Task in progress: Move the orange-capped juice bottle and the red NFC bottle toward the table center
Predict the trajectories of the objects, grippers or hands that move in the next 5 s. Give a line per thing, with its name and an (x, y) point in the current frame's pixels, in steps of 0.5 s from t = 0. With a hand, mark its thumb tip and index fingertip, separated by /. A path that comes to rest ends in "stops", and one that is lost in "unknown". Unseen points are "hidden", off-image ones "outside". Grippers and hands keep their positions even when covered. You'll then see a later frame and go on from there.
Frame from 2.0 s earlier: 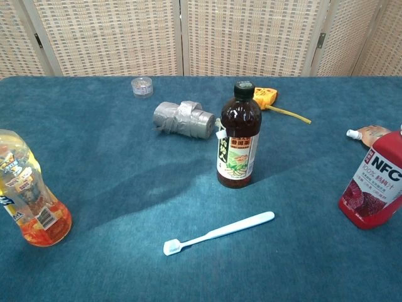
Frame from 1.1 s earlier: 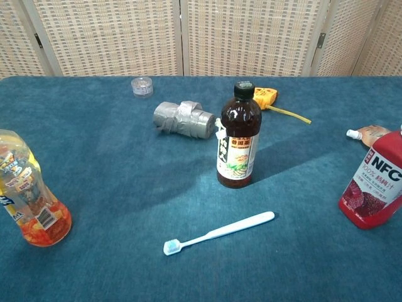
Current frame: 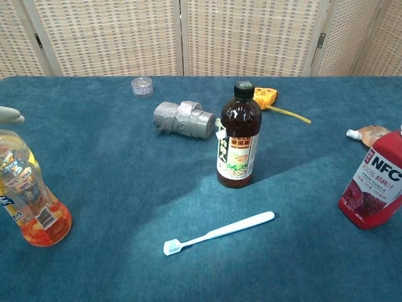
orange juice bottle with yellow-orange cap: (25, 185) (25, 185) (24, 186) (27, 174) (46, 143) (79, 116) (103, 113) (117, 111) (128, 116) (129, 120) (121, 120)
left robot hand: (0, 173)/(20, 114) (0, 184)/(45, 122) (16, 192)/(48, 147) (28, 175)/(44, 146) (54, 145)/(64, 120) (96, 119)/(101, 97) (122, 116)/(122, 91) (137, 115)/(133, 88) (147, 123)/(144, 92) (148, 128)/(152, 85) (131, 121)/(140, 65)

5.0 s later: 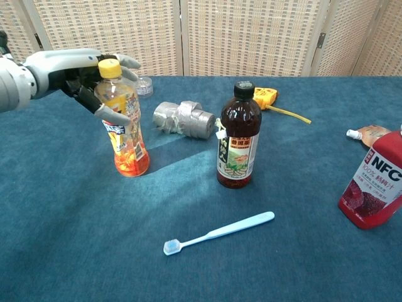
red NFC bottle: (379, 177) (379, 177) (379, 177) (379, 177) (379, 177) (379, 177) (378, 172) (372, 150) (359, 131) (349, 131) (344, 136)
left robot hand: (131, 121)/(140, 65) (107, 123)/(115, 60) outside outside outside outside outside outside outside outside outside
right robot hand: outside outside outside outside (401, 182)/(380, 114) (399, 194)/(371, 131) (384, 195)/(358, 143) (371, 173)/(353, 128) (352, 153)/(337, 113) (340, 151)/(328, 113) (335, 157)/(323, 118)

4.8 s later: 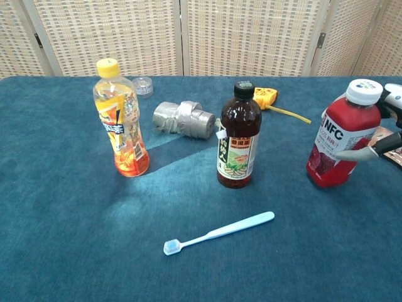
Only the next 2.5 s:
red NFC bottle: (344, 135) (344, 139) (347, 143) stops
right robot hand: (335, 155)/(323, 116) (336, 160)/(323, 121) (340, 164)/(326, 125) (359, 158)/(340, 95) (374, 152)/(352, 68) outside

